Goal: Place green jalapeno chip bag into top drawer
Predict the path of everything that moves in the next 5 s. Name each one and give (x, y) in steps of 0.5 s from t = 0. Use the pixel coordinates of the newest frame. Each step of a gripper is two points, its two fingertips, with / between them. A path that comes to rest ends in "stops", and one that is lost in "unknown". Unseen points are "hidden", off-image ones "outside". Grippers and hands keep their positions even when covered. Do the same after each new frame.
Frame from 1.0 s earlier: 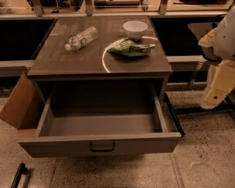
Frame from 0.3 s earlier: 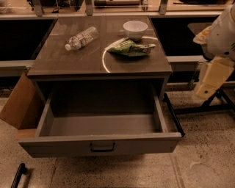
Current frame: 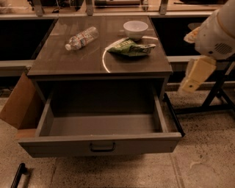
robot gripper with yellow fingers: (183, 93)/(185, 39) (165, 88)/(172, 40) (163, 87)/(170, 39) (155, 77)/(164, 34) (147, 69)/(160, 30) (138, 65)/(153, 31) (131, 61)/(146, 31) (125, 60)/(140, 33) (123, 58)/(134, 38) (125, 51)/(128, 44) (124, 46)/(127, 39)

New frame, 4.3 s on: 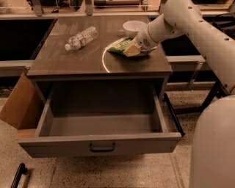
green jalapeno chip bag: (130, 48) (128, 50) (125, 51) (122, 55) (116, 65) (111, 74) (105, 84) (103, 94) (108, 103) (107, 119) (106, 124)
robot gripper with yellow fingers: (125, 53)/(129, 45) (124, 48)/(127, 40) (123, 42)/(126, 36) (121, 42)/(123, 36) (117, 52)/(118, 46) (112, 62)/(114, 56) (107, 73)/(108, 68) (104, 84)/(105, 79) (105, 93)/(107, 87) (105, 104)/(117, 77) (112, 105)/(129, 69)

